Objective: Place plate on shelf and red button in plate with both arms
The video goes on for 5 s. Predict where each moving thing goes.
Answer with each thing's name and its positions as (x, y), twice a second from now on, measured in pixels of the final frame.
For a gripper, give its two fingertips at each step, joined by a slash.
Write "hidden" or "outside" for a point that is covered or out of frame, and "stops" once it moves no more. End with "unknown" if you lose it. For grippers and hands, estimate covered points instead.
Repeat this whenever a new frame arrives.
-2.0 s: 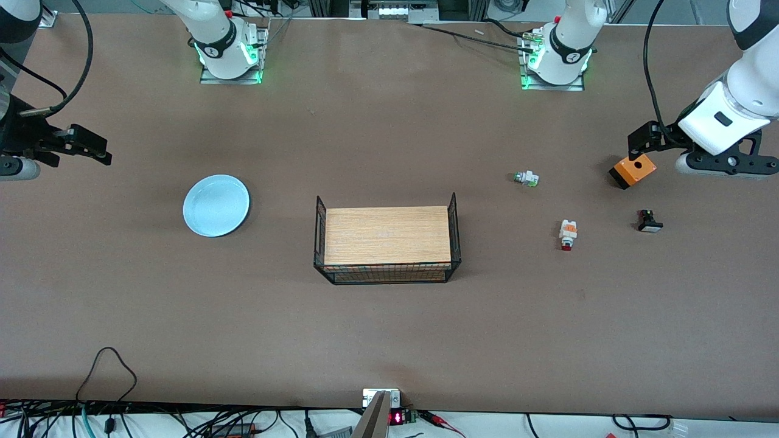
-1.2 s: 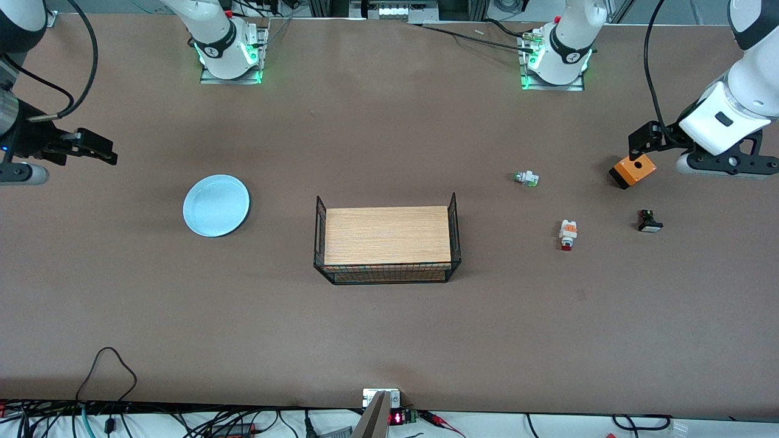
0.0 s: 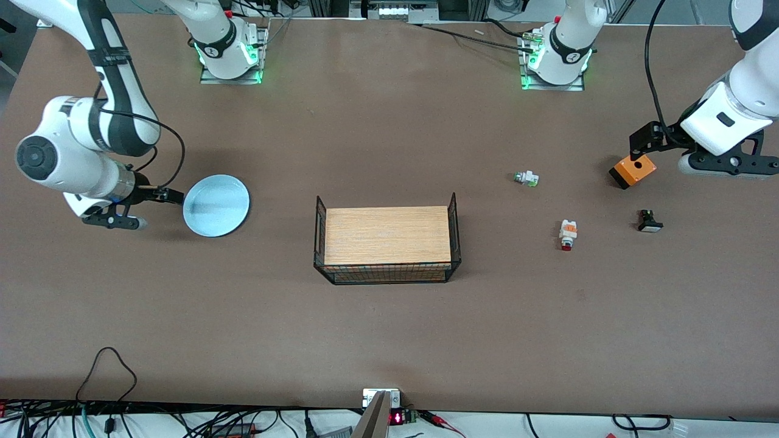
light blue plate: (217, 204) (217, 204) (217, 204) (220, 200) (207, 200) (198, 197) (220, 189) (292, 187) (339, 198) (365, 211) (378, 219)
robot's right gripper: (146, 197)/(179, 201) (164, 192)/(193, 196) (181, 193)/(198, 195) (190, 194)/(192, 194) (177, 190)/(178, 191) (149, 188)/(150, 188) (171, 175)/(172, 175) (262, 157)/(263, 158) (313, 166)/(313, 166) (342, 176)/(342, 177) (355, 185)/(356, 185)

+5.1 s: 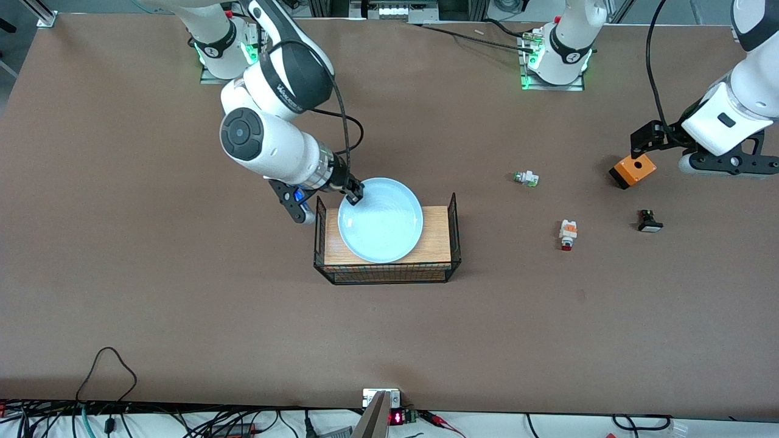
red button with white body: (567, 234) (567, 234) (567, 234) (567, 234) (567, 234) (566, 234) (563, 233) (530, 219) (448, 204) (392, 211) (390, 215)
robot's left gripper: (634, 155)/(682, 158) (634, 155)/(682, 158) (628, 147)/(675, 150) (592, 185)/(631, 188) (565, 222)/(598, 226) (550, 229)/(579, 235) (559, 227)/(572, 231) (538, 205)/(553, 212) (431, 175)/(448, 181) (385, 208)/(401, 214) (380, 210)/(401, 219)
robot's right gripper: (358, 187)/(359, 188) (361, 195)/(362, 196) (353, 194)/(361, 205) (309, 178)/(332, 206) (217, 187)/(251, 205) (115, 202)/(156, 207) (67, 177)/(111, 181) (58, 165)/(103, 169) (54, 155)/(100, 158) (65, 156)/(112, 157) (64, 156)/(111, 157)

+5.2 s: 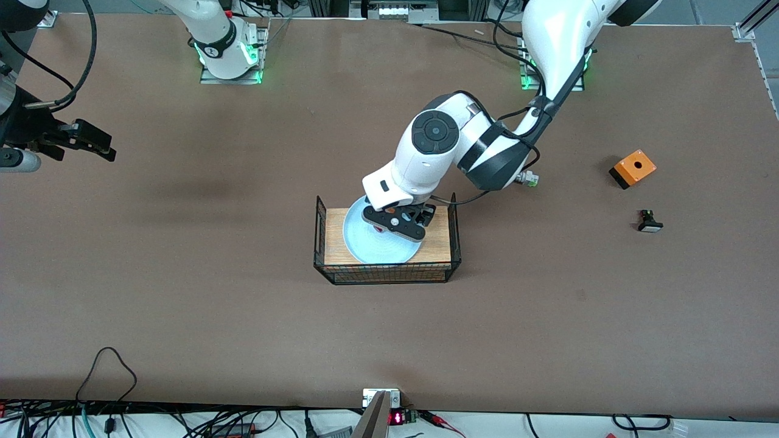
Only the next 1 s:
robot's left gripper: (377, 209)/(409, 223) (416, 189)/(457, 202) (560, 172)/(611, 171)

